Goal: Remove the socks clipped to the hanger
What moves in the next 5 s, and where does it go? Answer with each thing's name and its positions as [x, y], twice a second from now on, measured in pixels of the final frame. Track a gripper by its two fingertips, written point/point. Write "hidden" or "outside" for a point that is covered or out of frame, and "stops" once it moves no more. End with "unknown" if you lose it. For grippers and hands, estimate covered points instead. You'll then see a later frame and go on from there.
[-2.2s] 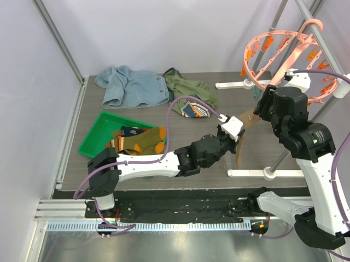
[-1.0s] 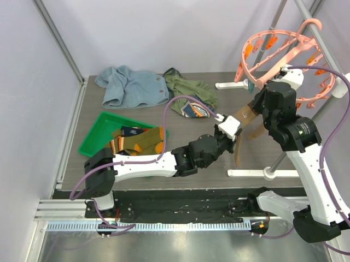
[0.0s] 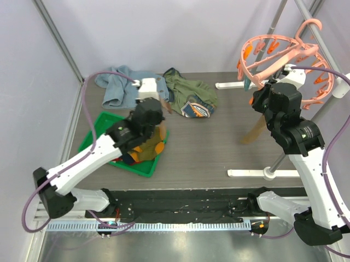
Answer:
tan sock with logo: [163, 117] [149, 129] [135, 141] [130, 146] stops
plain tan sock: [258, 129] [253, 130] [248, 132] [258, 129] [257, 129] [251, 130] [251, 128] [246, 126] [242, 128] stops
robot's left gripper: [157, 105]/[157, 105] [124, 144]/[124, 144] [119, 127]/[135, 119] [173, 115]/[191, 118] [232, 121]/[248, 133] [253, 128]/[253, 129] [246, 129]/[246, 129] [240, 136]/[240, 136] [237, 135]/[237, 135] [239, 137]/[239, 137] [239, 137]/[239, 137]
robot's right gripper: [258, 94]/[260, 95] [255, 94]/[258, 95] [255, 95]/[257, 95] [253, 93]/[256, 94] [256, 91]/[259, 92] [256, 91]/[258, 92] [254, 92]/[263, 95] [268, 96]/[280, 100] [261, 104]/[274, 107] [255, 99]/[269, 102] [255, 99]/[271, 102]

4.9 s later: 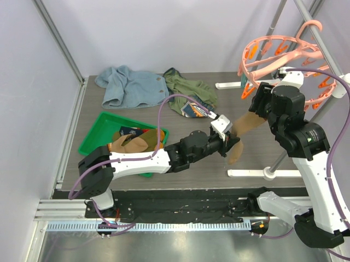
plain tan sock: [243, 130] [241, 130] [239, 128] [237, 128] [236, 129] [230, 138] [213, 132] [158, 127] [128, 141] [125, 143] [125, 142]
robot's left gripper: [239, 137]/[239, 138] [237, 135]/[237, 135] [233, 134]/[233, 134] [232, 134]/[232, 134] [231, 134]/[231, 134] [230, 136]/[230, 136] [218, 127]/[218, 127] [157, 108]/[157, 108] [119, 140]/[120, 140] [104, 142]/[117, 131] [118, 118]/[132, 112]
robot's right gripper: [255, 99]/[271, 102] [255, 99]/[271, 102] [258, 97]/[274, 100] [255, 96]/[270, 99] [254, 97]/[267, 99] [260, 96]/[262, 97] [251, 98]/[269, 101] [243, 116]/[266, 116] [235, 119]/[256, 117] [232, 120]/[253, 120] [229, 128]/[247, 127]

